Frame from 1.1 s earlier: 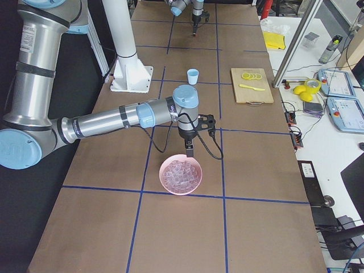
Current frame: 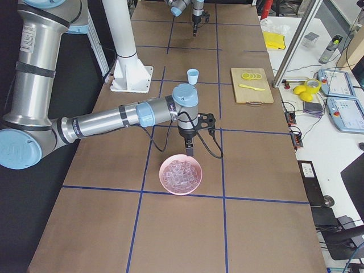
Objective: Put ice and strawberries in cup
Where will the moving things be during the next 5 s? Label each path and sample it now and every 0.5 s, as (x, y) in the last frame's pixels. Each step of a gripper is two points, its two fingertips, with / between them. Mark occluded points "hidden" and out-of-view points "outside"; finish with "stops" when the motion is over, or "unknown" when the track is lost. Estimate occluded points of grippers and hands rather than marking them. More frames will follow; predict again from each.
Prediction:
small red strawberry: (195, 35) (190, 48) (188, 58) (189, 63) (191, 68) (192, 72) (193, 75) hidden hidden hidden hidden
robot's left gripper: (192, 36)/(191, 38) (192, 43)/(191, 45) (183, 64)/(183, 65) (184, 71)/(184, 73) (188, 71)/(188, 73) (190, 71)/(190, 73) (190, 70)/(190, 73) (190, 68)/(191, 72) (189, 48)/(189, 52) (190, 21)/(187, 26) (193, 3)/(189, 9)
robot's right gripper: (189, 138)/(190, 155) (189, 138)/(190, 155) (189, 139)/(190, 156) (189, 139)/(189, 157) (188, 140)/(189, 157) (188, 140)/(189, 157) (188, 139)/(189, 157) (188, 140)/(189, 157) (188, 140)/(189, 157) (189, 143)/(189, 160) (185, 150)/(186, 169)

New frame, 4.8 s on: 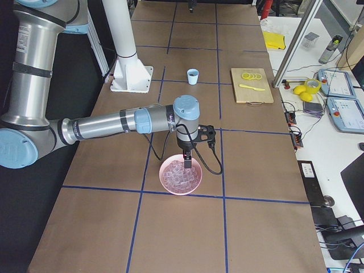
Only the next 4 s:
robot's left gripper: (192, 8)/(189, 14) outside/(191, 0) outside/(189, 1) outside/(186, 0) outside outside outside stops
robot's right gripper: (187, 148)/(188, 166) (186, 153)/(187, 172) (187, 152)/(188, 171) (184, 151)/(186, 169) (182, 152)/(183, 171) (179, 157)/(181, 176) (178, 160)/(180, 179) stops

